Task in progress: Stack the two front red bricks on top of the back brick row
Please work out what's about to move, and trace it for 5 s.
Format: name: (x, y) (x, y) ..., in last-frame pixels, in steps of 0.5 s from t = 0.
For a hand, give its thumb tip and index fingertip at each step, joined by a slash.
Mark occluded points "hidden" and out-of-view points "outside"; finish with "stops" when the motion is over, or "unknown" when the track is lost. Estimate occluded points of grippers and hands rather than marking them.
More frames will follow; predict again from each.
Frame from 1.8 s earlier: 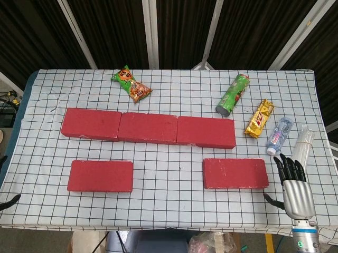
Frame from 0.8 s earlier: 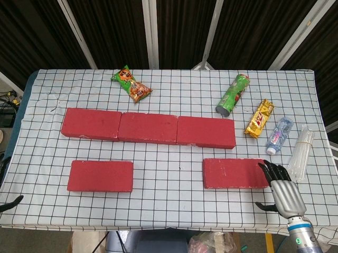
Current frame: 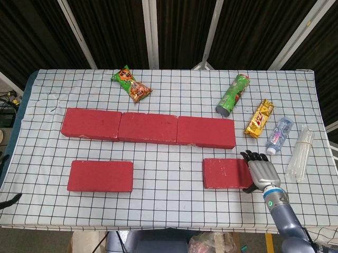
scuffed red brick: (236, 173) (236, 173) (236, 173) (235, 172) (234, 159) (217, 135) (188, 125) (177, 124) (179, 125) (181, 126) (181, 126)
left robot hand: (21, 194)/(8, 155) (20, 194)/(7, 155) (20, 193)/(6, 154) (20, 193)/(7, 154) (18, 191)/(5, 153) (17, 189)/(2, 151) (15, 186)/(0, 149) (13, 185)/(0, 148) stops
right robot hand: (243, 190)/(241, 153) (237, 191)/(234, 154) (235, 190)/(232, 155) (235, 188)/(232, 154) (234, 175)/(232, 141) (216, 151)/(216, 116) (186, 139)/(187, 106) (173, 138)/(176, 106) (173, 138)/(177, 106) (175, 140)/(179, 107) (176, 140)/(181, 107)

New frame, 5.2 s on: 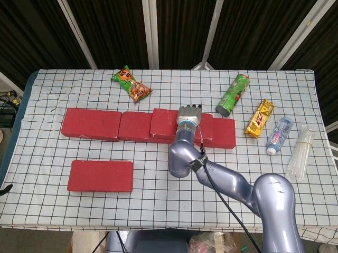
left robot hand: (12, 185)/(0, 148) (12, 185)/(0, 148) (11, 185)/(0, 148) (13, 185)/(1, 148) (25, 186)/(13, 149) (47, 186)/(41, 148) (66, 188)/(69, 149) (80, 192)/(88, 155) (91, 194)/(100, 159) (94, 193)/(103, 159) (91, 186)/(100, 153)
right robot hand: (176, 140)/(181, 107) (176, 140)/(181, 108) (176, 139)/(181, 106) (182, 135)/(185, 99) (222, 135)/(227, 93) (263, 178)/(275, 137) (271, 197)/(284, 159) (272, 200)/(285, 161) stops

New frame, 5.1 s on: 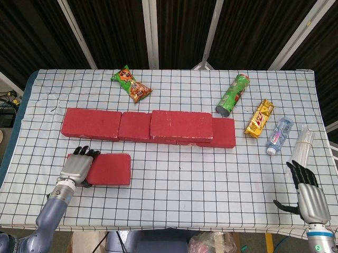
red brick: (98, 169) (92, 144) (92, 120) (98, 114) (110, 118) (116, 121) (120, 121) stops
left robot hand: (91, 186)/(100, 152) (81, 159)/(93, 126) (81, 133)/(92, 102) (88, 126)/(99, 97) (100, 129)/(113, 101) (108, 132)/(121, 104) (111, 132)/(124, 104) (114, 133)/(126, 105) stops
right robot hand: (274, 201)/(287, 162) (277, 198)/(289, 162) (283, 189)/(300, 153) (286, 188)/(305, 153) (284, 189)/(302, 153) (288, 189)/(308, 153) stops

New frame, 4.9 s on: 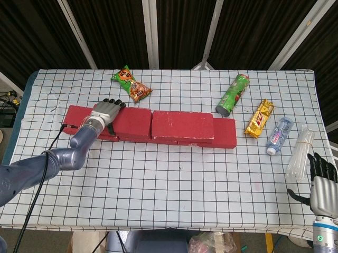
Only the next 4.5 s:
left robot hand: (115, 134)/(126, 105) (109, 131)/(120, 98) (86, 140)/(95, 106) (76, 144)/(83, 111) (77, 147)/(84, 116) (81, 149)/(89, 119) (85, 150)/(91, 119) (84, 150)/(92, 119) (67, 153)/(71, 119) (46, 175)/(44, 137)
right robot hand: (288, 189)/(308, 154) (287, 190)/(306, 154) (284, 191)/(302, 155) (282, 191)/(299, 156) (281, 192)/(298, 156) (281, 192)/(299, 156) (282, 192)/(300, 156) (283, 192)/(300, 156) (280, 192)/(296, 157) (274, 194)/(286, 157)

